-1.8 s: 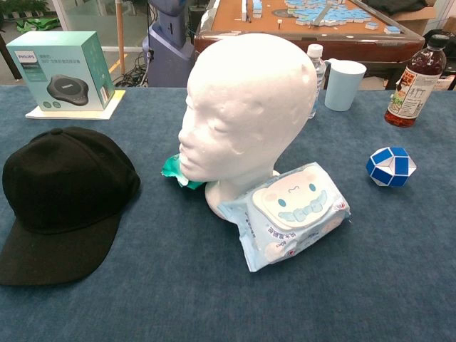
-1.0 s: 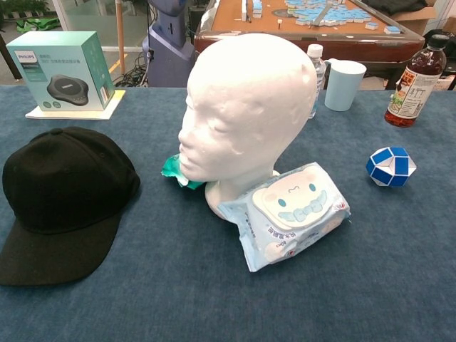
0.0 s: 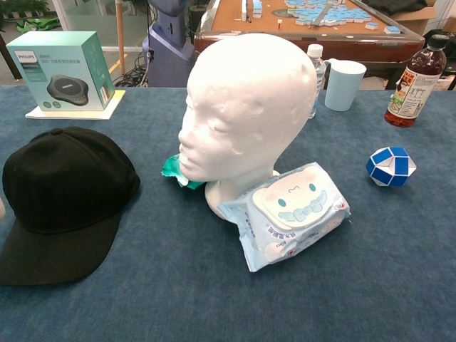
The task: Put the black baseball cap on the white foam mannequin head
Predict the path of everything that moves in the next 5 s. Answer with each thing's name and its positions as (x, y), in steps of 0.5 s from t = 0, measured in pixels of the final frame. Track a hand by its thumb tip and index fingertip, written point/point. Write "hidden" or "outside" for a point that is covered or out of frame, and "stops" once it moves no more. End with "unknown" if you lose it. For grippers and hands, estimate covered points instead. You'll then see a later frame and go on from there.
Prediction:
black baseball cap: (66, 204) (66, 204) (66, 203) (54, 190) (46, 182) (46, 182) (46, 182) (46, 182) (46, 182) (46, 182) (46, 176)
five-fingered robot hand: (0, 267)/(2, 214) (0, 274)/(44, 218) (0, 272)/(50, 218) (0, 262)/(40, 206) (0, 254)/(19, 191) (0, 256)/(4, 189) (0, 268)/(5, 211) (0, 271)/(11, 221) (0, 270)/(13, 226) (1, 264)/(11, 227) (1, 245)/(7, 217)

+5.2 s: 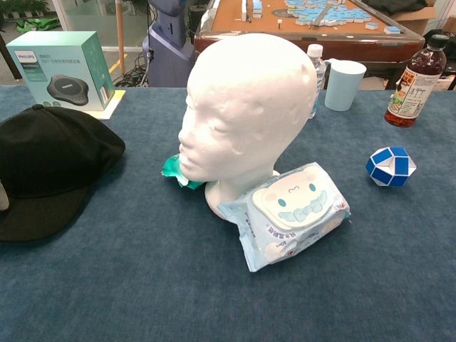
black baseball cap: (46, 170) (40, 151) (41, 140) (44, 135) (46, 128) (48, 117) (47, 90) (37, 57) (70, 10) (137, 0) (197, 0)
five-fingered robot hand: (0, 232)/(4, 207) (0, 203)/(0, 184) (0, 187)/(0, 172) outside outside outside outside outside outside outside outside

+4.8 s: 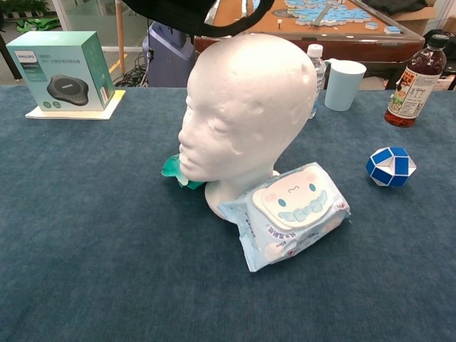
black baseball cap: (182, 0) (221, 0) (228, 14) (224, 34) (235, 44) (238, 65) (241, 82) stops
five-fingered robot hand: outside outside (161, 1)/(153, 0) (145, 56)/(138, 41) (170, 76)/(165, 60) (173, 100)/(170, 85) (173, 124)/(178, 89) (149, 143)/(175, 32) (76, 148)/(95, 69) (9, 156)/(26, 105) outside

